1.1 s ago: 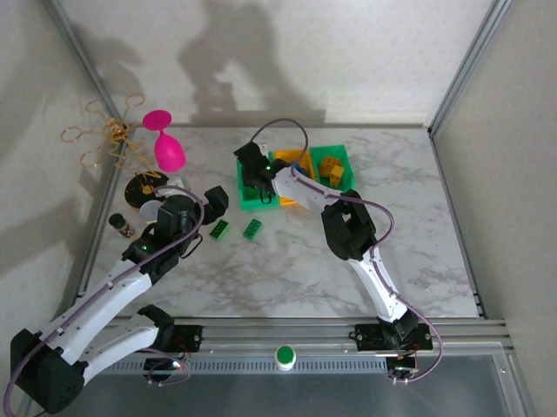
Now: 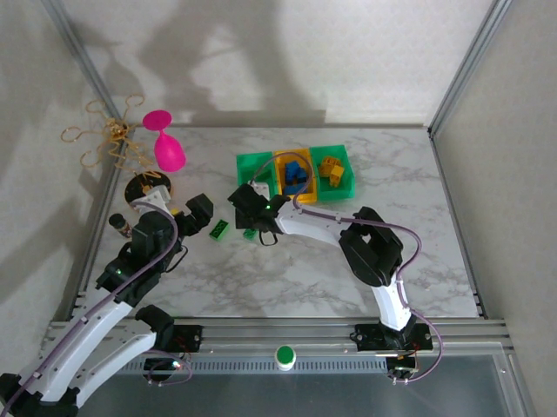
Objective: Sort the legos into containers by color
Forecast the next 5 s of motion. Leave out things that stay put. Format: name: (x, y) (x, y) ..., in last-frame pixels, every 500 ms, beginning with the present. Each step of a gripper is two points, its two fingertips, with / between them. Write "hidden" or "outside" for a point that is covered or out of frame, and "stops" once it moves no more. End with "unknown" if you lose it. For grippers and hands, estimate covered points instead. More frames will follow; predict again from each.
dark green lego brick: (252, 229) hidden hidden hidden hidden hidden hidden hidden (254, 189) stops
robot's left gripper: (177, 209)/(203, 196) (174, 216)/(200, 203) (174, 219)/(199, 205) (175, 220)/(200, 206) (179, 216)/(205, 201) (185, 207)/(211, 193) (187, 204)/(213, 190) (184, 202)/(210, 189) (180, 203)/(206, 190) (167, 212)/(193, 197) (154, 221)/(180, 204)
robot's right gripper: (244, 218)/(265, 218) (241, 228)/(262, 230) (247, 230)/(260, 230) (250, 228)/(259, 228) (250, 206)/(259, 206) (253, 177)/(263, 177) (251, 178)/(261, 177) (249, 181)/(261, 180) (247, 169)/(261, 168) (223, 205)/(240, 201) (216, 225)/(237, 220)

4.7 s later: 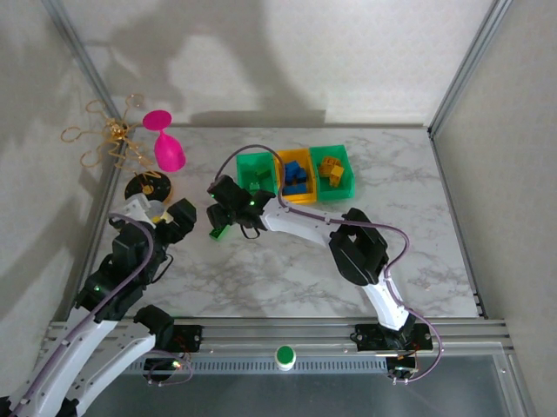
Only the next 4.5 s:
light green lego brick: (219, 229) (219, 229) (219, 229) hidden hidden hidden hidden hidden (257, 179) (257, 179)
robot's left gripper: (159, 216)/(185, 200) (153, 223)/(180, 206) (151, 223)/(177, 205) (151, 223)/(177, 205) (152, 222)/(178, 204) (164, 213)/(190, 197) (173, 206)/(199, 190) (176, 205)/(202, 189) (153, 209)/(185, 196) (148, 214)/(179, 203)
robot's right gripper: (216, 215)/(233, 208) (212, 228)/(235, 226) (213, 228)/(233, 228) (227, 230)/(237, 229) (231, 220)/(240, 219) (249, 183)/(258, 183) (253, 178)/(261, 177) (249, 171)/(263, 170) (309, 147)/(343, 151) (381, 202)/(412, 211)

